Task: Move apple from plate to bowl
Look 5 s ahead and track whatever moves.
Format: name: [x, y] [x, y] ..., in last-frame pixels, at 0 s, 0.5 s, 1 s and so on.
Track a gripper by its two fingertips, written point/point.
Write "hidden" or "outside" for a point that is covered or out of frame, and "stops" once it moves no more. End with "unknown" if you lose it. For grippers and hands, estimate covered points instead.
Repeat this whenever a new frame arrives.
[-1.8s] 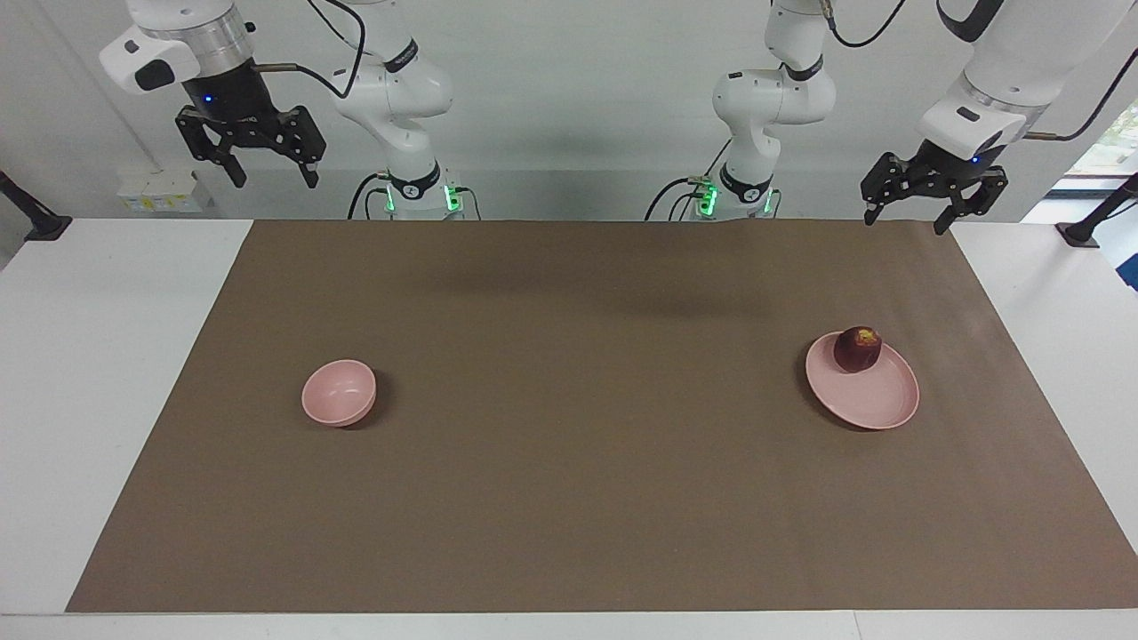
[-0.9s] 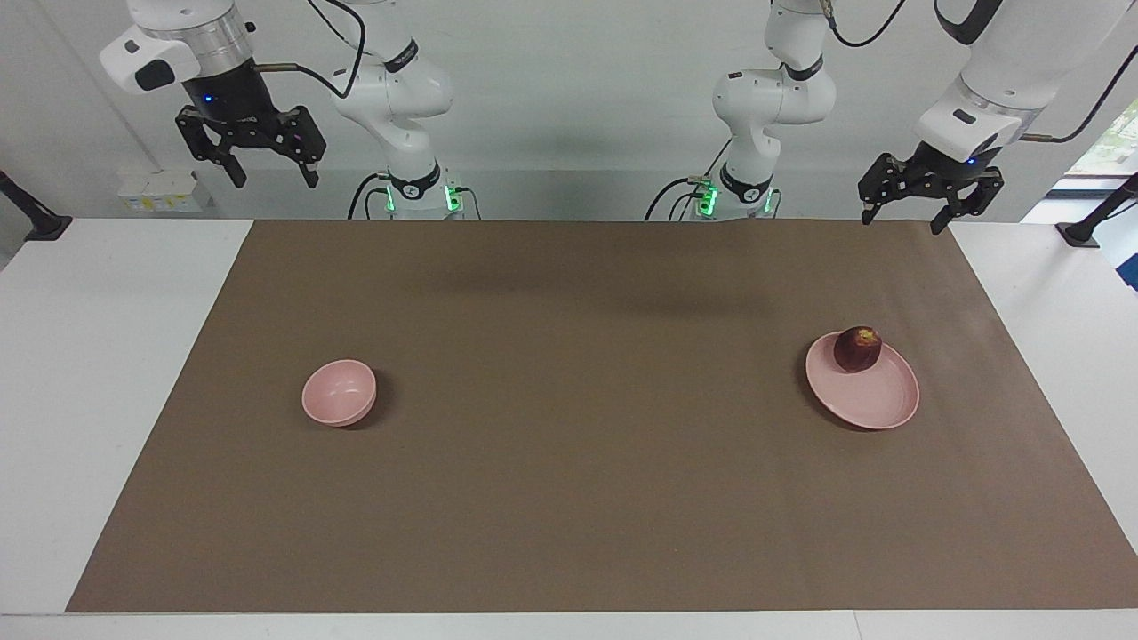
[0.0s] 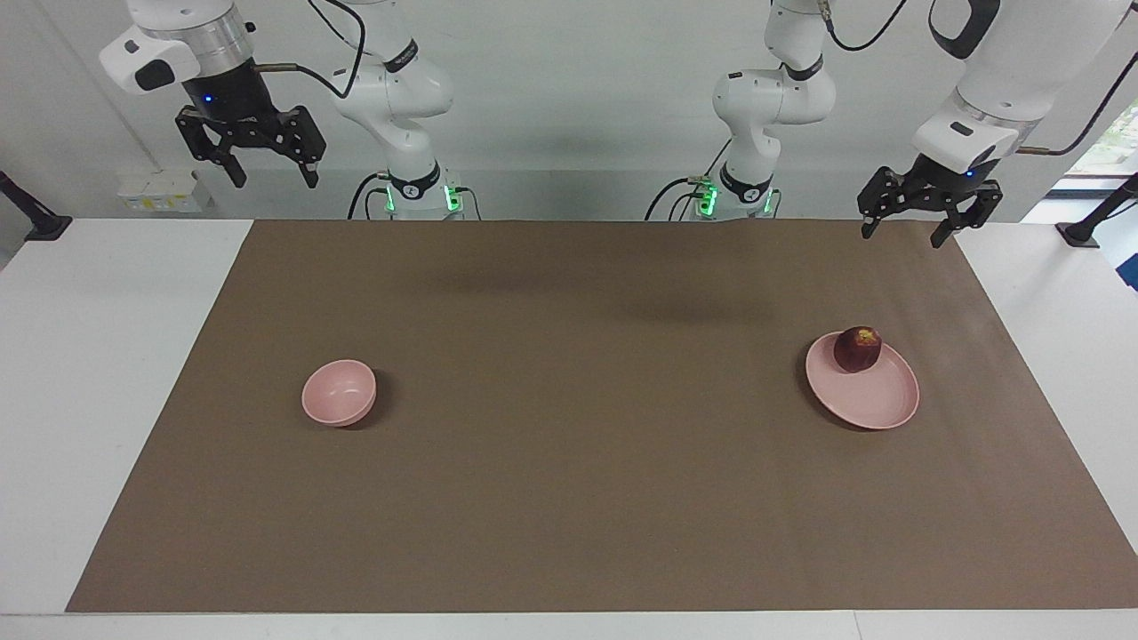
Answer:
robot's left gripper: [868, 239]/[933, 247] [864, 258]/[926, 265] [854, 280]/[914, 287] [843, 310]/[900, 316] [836, 340]/[891, 347] [866, 366]/[920, 374] [842, 364]/[891, 372] [838, 360]/[875, 366] [841, 362]/[878, 369] [853, 360]/[892, 367] [860, 357]/[900, 364]
robot's right gripper: [244, 182]/[311, 183] [244, 182]/[311, 183] [244, 182]/[311, 183] [244, 182]/[311, 183] [244, 182]/[311, 183] [244, 182]/[311, 183] [244, 182]/[311, 183] [244, 182]/[311, 183] [244, 182]/[311, 183] [240, 181]/[307, 183] [271, 213]/[335, 209]

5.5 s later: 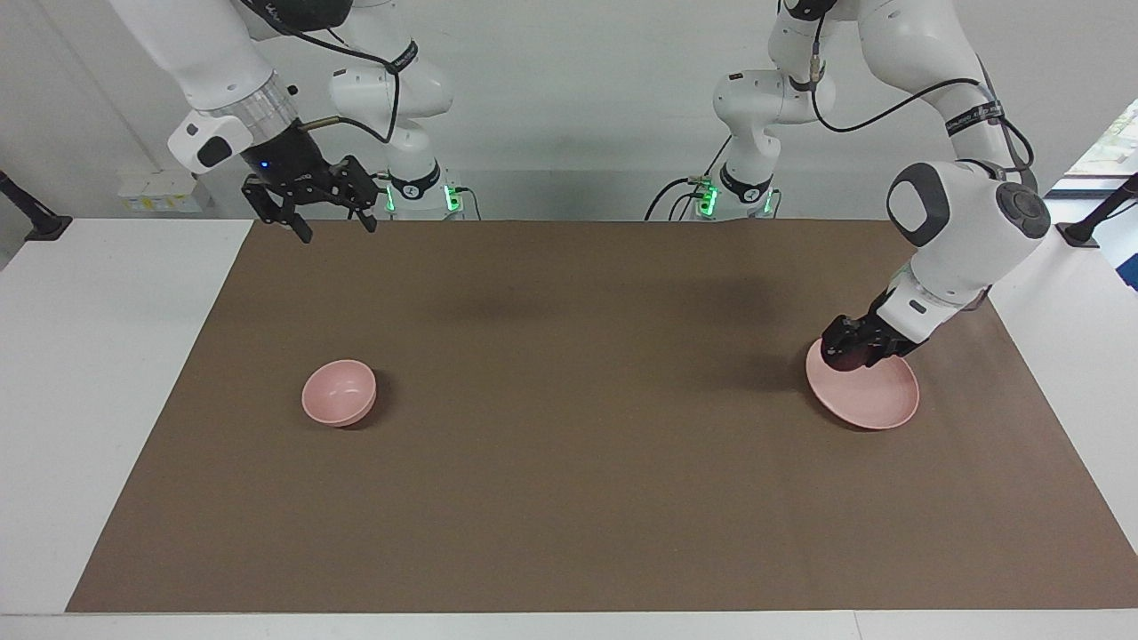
red apple: [845, 350] [734, 330] [664, 296] [599, 262] [553, 240] [544, 238] [528, 238] [518, 248] [458, 284] [364, 339] [326, 371]
robot's left gripper: [805, 360]/[839, 360] [726, 353]/[742, 338] [660, 333]/[665, 307] [589, 288]/[595, 262] [542, 268]/[549, 242] [523, 262]/[529, 236] [524, 263]/[531, 235] [559, 294]/[566, 263] [603, 323]/[612, 294] [635, 336]/[653, 316] [681, 347]/[710, 333]
robot's right gripper: [330, 245]/[387, 233] [408, 269]/[458, 247] [477, 264]/[513, 236] [538, 263]/[559, 232] [539, 254]/[557, 222] [537, 254]/[554, 223] [539, 253]/[556, 225] [521, 265]/[540, 239] [427, 306]/[461, 293] [328, 348]/[376, 342] [296, 382]/[346, 380]

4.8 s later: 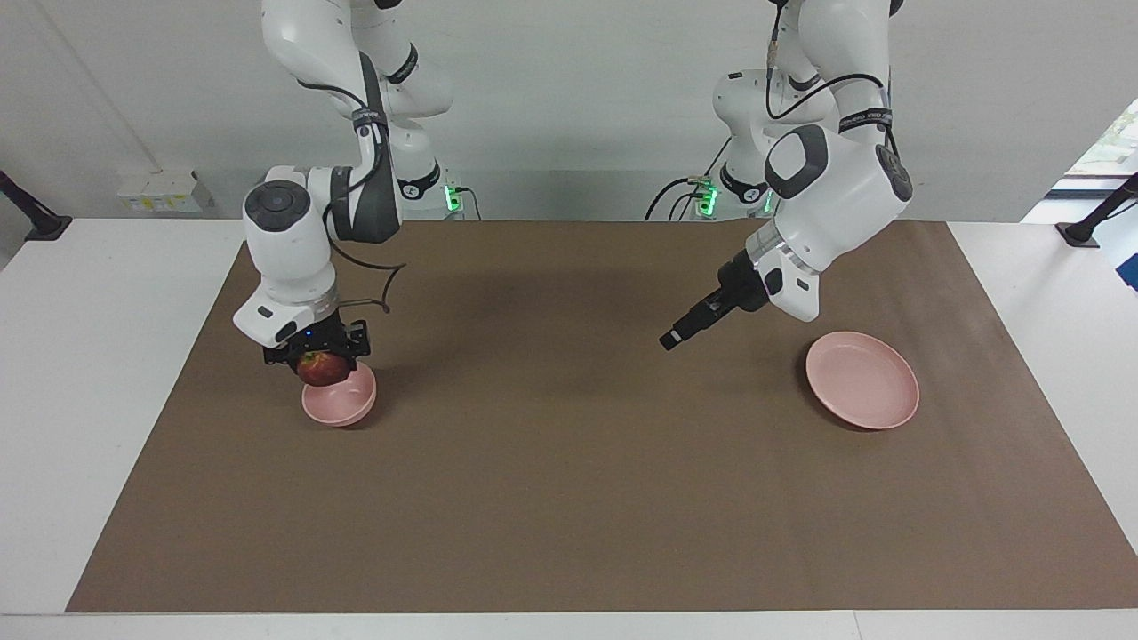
red apple: [324, 364] [329, 382] [331, 386] [332, 388] [334, 391] stops
robot's left gripper: [666, 345]/[690, 328] [715, 355]/[748, 343] [768, 351]/[816, 348] [814, 324]/[875, 329] [834, 276]/[898, 282] [855, 250]/[919, 254] [850, 255]/[914, 260] [849, 260]/[913, 265] [852, 252]/[917, 257] stops
robot's right gripper: [300, 371]/[351, 366] [303, 387]/[352, 387] [304, 389]/[354, 389] [307, 390]/[356, 390] [304, 389]/[359, 389] [305, 378]/[362, 379] [308, 294]/[370, 298] [264, 216]/[327, 220] [257, 194]/[321, 198] stops

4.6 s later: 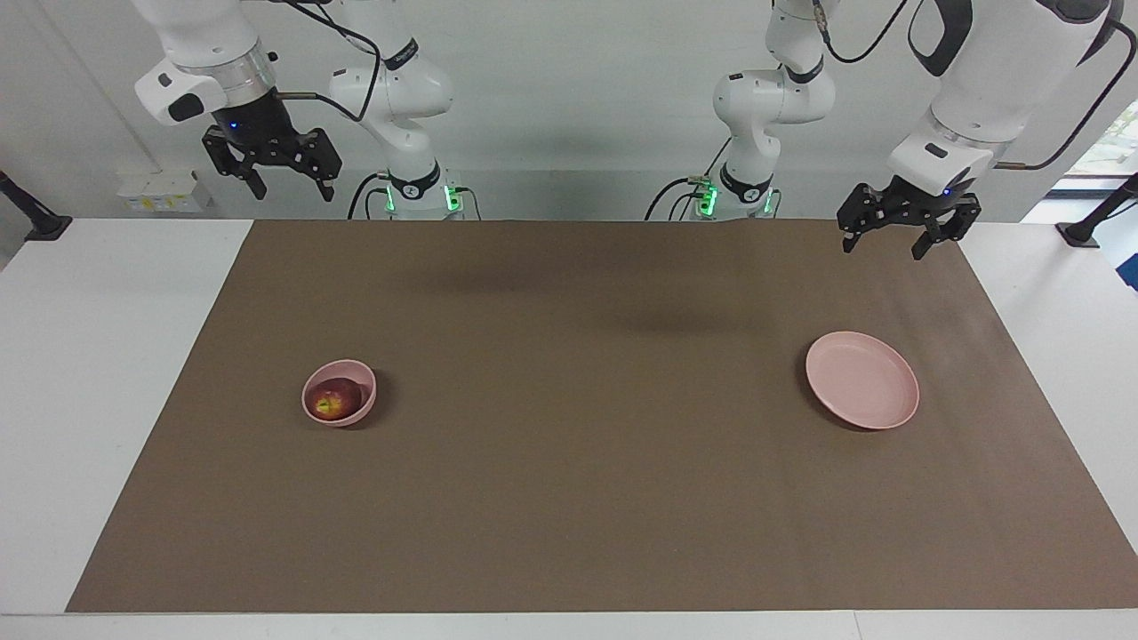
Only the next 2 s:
robot's right gripper: [266, 194]/[328, 196] [253, 194]/[315, 193] [227, 205]/[292, 203] [236, 202]/[303, 199] [251, 202]/[319, 200]

